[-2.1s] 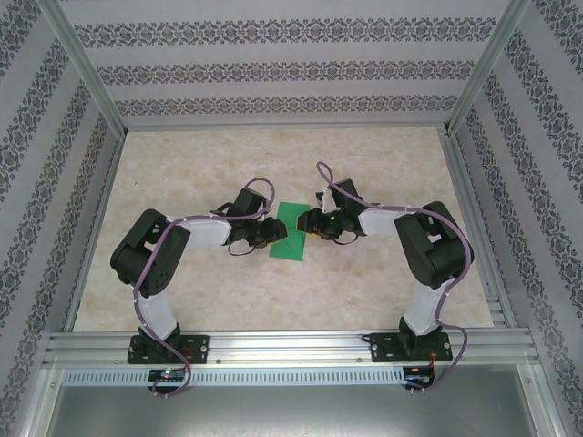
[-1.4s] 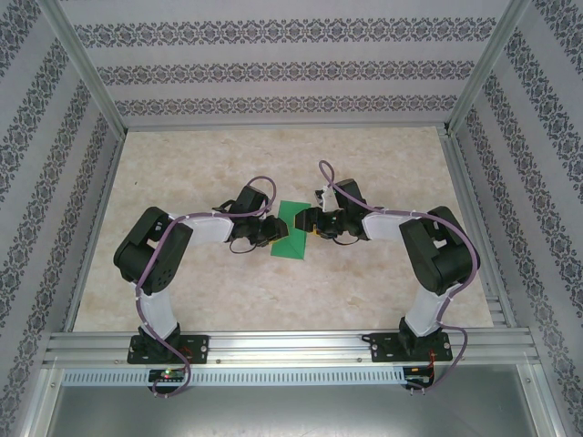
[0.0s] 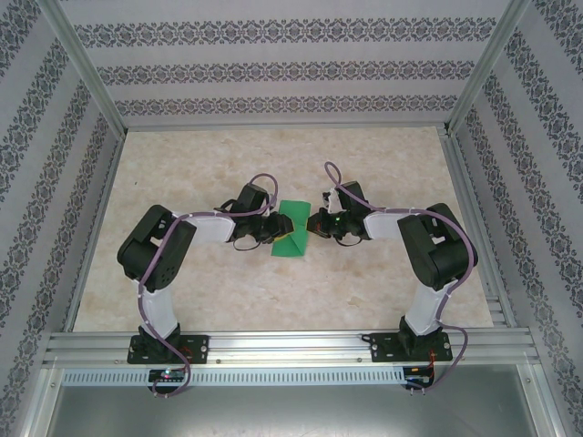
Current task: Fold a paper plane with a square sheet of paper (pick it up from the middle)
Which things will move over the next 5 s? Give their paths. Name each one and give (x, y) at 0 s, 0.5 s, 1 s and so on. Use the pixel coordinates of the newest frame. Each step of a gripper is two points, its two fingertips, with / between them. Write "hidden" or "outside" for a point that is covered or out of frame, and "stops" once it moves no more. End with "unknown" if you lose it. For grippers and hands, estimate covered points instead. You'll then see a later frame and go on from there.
green paper sheet: (291, 229) (291, 229) (284, 189) (264, 186) (271, 200) (282, 206) (288, 213) (287, 223) (288, 223) (290, 227) (293, 233)
robot's left gripper: (286, 234)/(292, 230) (290, 232)/(290, 231) (278, 197)/(278, 197) (265, 193)/(265, 193) (282, 214)/(282, 214) (287, 226)/(289, 228) (290, 210)/(312, 219) (227, 217)/(257, 212) (209, 223)/(237, 211) (220, 226)/(247, 214) (269, 224)/(279, 220)
robot's right gripper: (305, 228)/(305, 228) (307, 223)/(316, 228) (329, 193)/(353, 202) (353, 196)/(378, 209) (372, 201)/(396, 218) (374, 202)/(397, 221) (366, 206)/(388, 224) (300, 212)/(310, 214) (266, 229)/(273, 229) (274, 248)/(281, 247) (302, 225)/(316, 229)

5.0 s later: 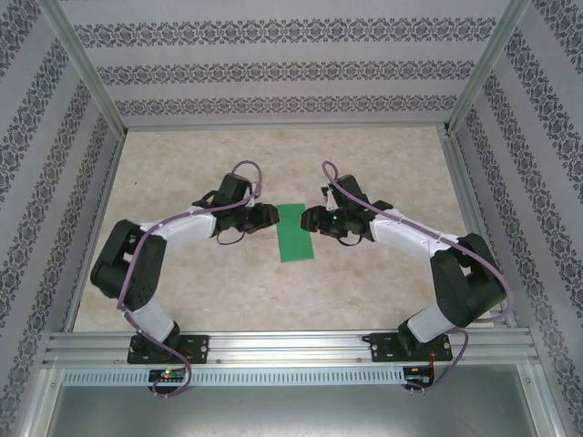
robot's left gripper: (268, 224)/(278, 220) (288, 235)/(291, 233) (287, 235)/(290, 233) (287, 235)/(290, 233) (287, 233)/(291, 232) (280, 217)/(283, 216) (281, 223)/(284, 222) stops
robot's right gripper: (301, 225)/(315, 229) (305, 238)/(319, 244) (303, 246)/(314, 251) (301, 251)/(309, 255) (307, 248)/(307, 249) (308, 249)/(308, 249) (304, 243)/(304, 243) (290, 229)/(290, 229) (288, 235)/(288, 235) stops

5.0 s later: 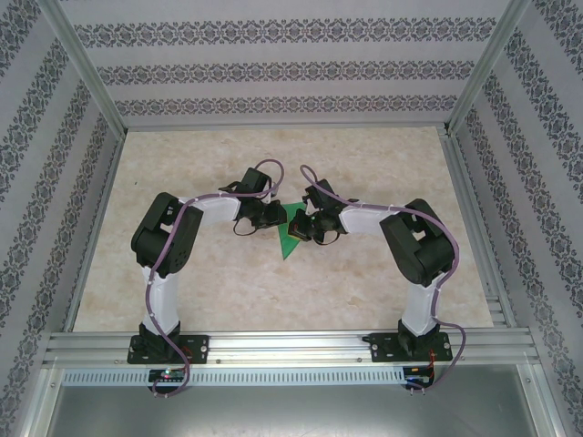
robot's left gripper: (282, 223)/(285, 222) (282, 223)/(285, 222) (282, 223)/(285, 222) (270, 220)/(275, 218) (267, 221)/(270, 219) (282, 229)/(283, 229) (283, 236)/(283, 236) stops
robot's right gripper: (289, 235)/(289, 235) (288, 235)/(288, 235) (288, 236)/(288, 236) (283, 233)/(289, 236) (282, 232)/(289, 236) (288, 235)/(288, 235) (288, 235)/(288, 235) (287, 240)/(287, 240) (283, 247)/(283, 247) (285, 252)/(285, 252) (284, 253)/(284, 254)

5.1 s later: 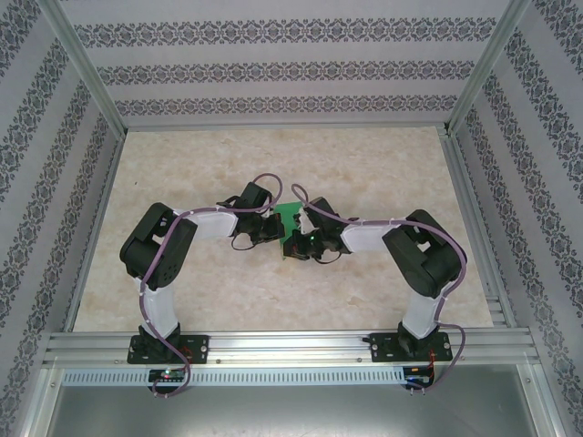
robot's right gripper: (282, 255)/(283, 255) (283, 260)/(283, 260) (283, 249)/(284, 249) (287, 252)/(287, 252) (294, 227)/(294, 227) (296, 234)/(297, 234) (301, 228)/(302, 228) (303, 226)/(304, 226) (304, 227)/(304, 227) (300, 226)/(301, 226) (290, 242)/(290, 242)

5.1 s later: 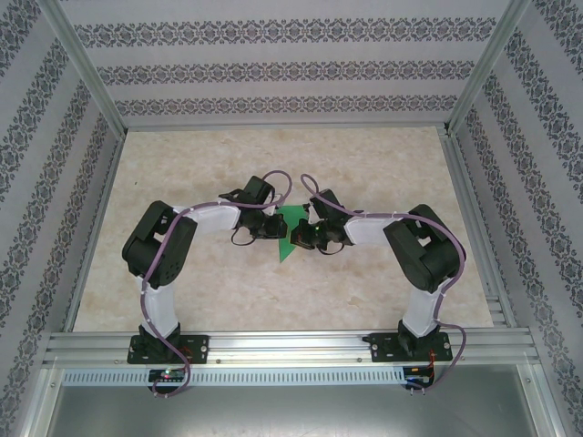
robot's left gripper: (282, 235)/(285, 235) (286, 247)/(287, 247) (286, 251)/(286, 251) (285, 251)/(285, 251) (283, 251)/(283, 251) (281, 251)/(282, 251) (281, 251)/(281, 251) (281, 251)/(282, 251) (289, 247)/(289, 247) (288, 249)/(288, 248) (284, 253)/(284, 253)
robot's right gripper: (290, 242)/(291, 243) (291, 242)/(291, 242) (289, 238)/(290, 239) (291, 241)/(291, 241) (291, 243)/(291, 243) (309, 225)/(309, 225) (287, 232)/(287, 232) (291, 240)/(291, 240) stops

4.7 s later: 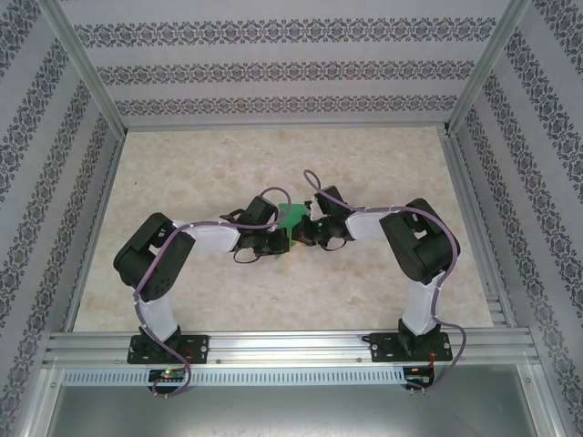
robot's left gripper: (286, 250)/(286, 250) (281, 256)/(281, 255) (271, 266)/(271, 266) (281, 247)/(282, 247) (283, 237)/(284, 237) (278, 238)/(278, 238) stops
robot's right gripper: (291, 239)/(292, 239) (291, 240)/(291, 240) (291, 240)/(291, 240) (295, 232)/(297, 234) (307, 218)/(316, 225) (302, 227)/(311, 233) (301, 228)/(309, 233) (298, 226)/(304, 230) (306, 228)/(311, 231) (304, 231)/(309, 234) (299, 230)/(303, 232)

